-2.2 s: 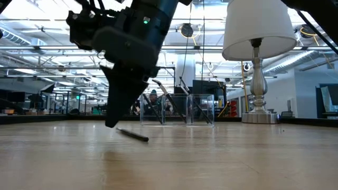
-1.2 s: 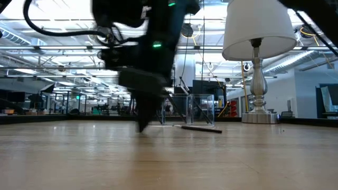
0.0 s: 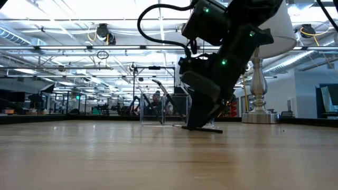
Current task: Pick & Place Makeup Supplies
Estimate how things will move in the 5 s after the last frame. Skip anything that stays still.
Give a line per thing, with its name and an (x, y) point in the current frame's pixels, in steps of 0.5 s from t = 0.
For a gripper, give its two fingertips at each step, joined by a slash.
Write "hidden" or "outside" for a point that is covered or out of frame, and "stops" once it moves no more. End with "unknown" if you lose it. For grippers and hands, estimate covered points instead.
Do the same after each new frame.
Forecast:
thin black makeup brush: (198, 129) (198, 130) (208, 133) (223, 137) stops
robot's left gripper: outside outside outside outside outside (2, 35)/outside outside outside outside outside outside
robot's right gripper: (189, 131)/(197, 131) (209, 143)/(211, 142) (266, 163)/(265, 163) (244, 140)/(242, 140) (210, 51)/(209, 63) (203, 111)/(203, 110) (199, 130)/(200, 127) (233, 173)/(229, 166) (239, 187)/(236, 181) outside/(238, 188) outside

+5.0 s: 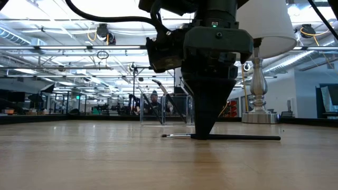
thin black makeup brush: (222, 137) (224, 136) (232, 139) (249, 149) (259, 154) (254, 150) (233, 144) (229, 143) (229, 143) (208, 137) (192, 133)
robot's right gripper: outside (201, 132)/(201, 132) (202, 127)/(202, 127) (166, 54)/(166, 58) (280, 148)/(250, 139) (220, 164)/(214, 157) outside (236, 181)/(236, 181) (226, 178)/(225, 178) (192, 104)/(192, 104) (199, 103)/(199, 103)

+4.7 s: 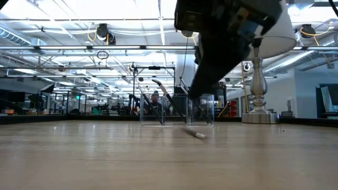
thin black makeup brush: (194, 134) (190, 133) (189, 133) (189, 133) (188, 133) (187, 133) (185, 133) (185, 107) (183, 75) (175, 51) (172, 50)
robot's right gripper: (188, 93)/(188, 93) (225, 115)/(225, 115) (238, 132)/(237, 132) (235, 136)/(235, 137) (228, 137)/(229, 138) (239, 156)/(238, 155) (245, 155)/(245, 155) (223, 101)/(223, 101) (227, 51)/(227, 51) (203, 35)/(203, 35) (194, 33)/(194, 33)

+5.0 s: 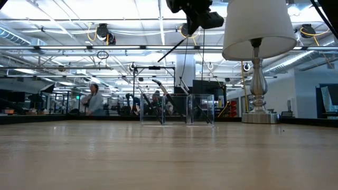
thin black makeup brush: (172, 50) (167, 59) (149, 49) (138, 46) (129, 43) (125, 42) (123, 45) (121, 47) (118, 43) (101, 22) hidden
robot's left gripper: outside (41, 9)/(39, 8) (105, 38)/(102, 37) (133, 35)/(128, 27) (139, 44)/(134, 34) (143, 50)/(142, 41) (136, 49)/(136, 49) (136, 51)/(136, 50) (131, 52)/(131, 52) (122, 20)/(121, 19) outside
robot's right gripper: (194, 33)/(194, 33) (187, 39)/(187, 39) (179, 24)/(179, 24) (172, 24)/(172, 24) (165, 19)/(165, 19) (160, 15)/(160, 15) (155, 16)/(155, 16) (152, 12)/(151, 10) outside outside outside

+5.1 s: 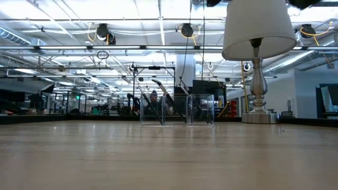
thin black makeup brush: hidden (97, 2) (107, 3) (116, 3) (125, 4) (128, 4) (130, 6) (132, 14) (138, 40) (145, 59) (148, 81)
robot's right gripper: outside outside outside outside outside outside outside outside (125, 3)/(126, 4) (136, 40)/(136, 41) (141, 71)/(141, 71)

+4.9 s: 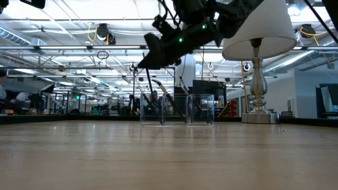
thin black makeup brush: (148, 77) (151, 98) stops
black round-tipped makeup brush: hidden hidden hidden hidden hidden hidden hidden hidden hidden (74, 148) (140, 135)
robot's left gripper: outside outside outside outside (10, 58)/outside outside outside outside (12, 180)/outside (89, 162)/(85, 164) (157, 135)/(157, 135)
robot's right gripper: (141, 64)/(141, 64) (141, 86)/(142, 86) (134, 67)/(140, 68) outside outside outside/(190, 5) outside/(184, 7) outside/(185, 8) outside/(187, 13) outside/(187, 14) (203, 12)/(192, 27)

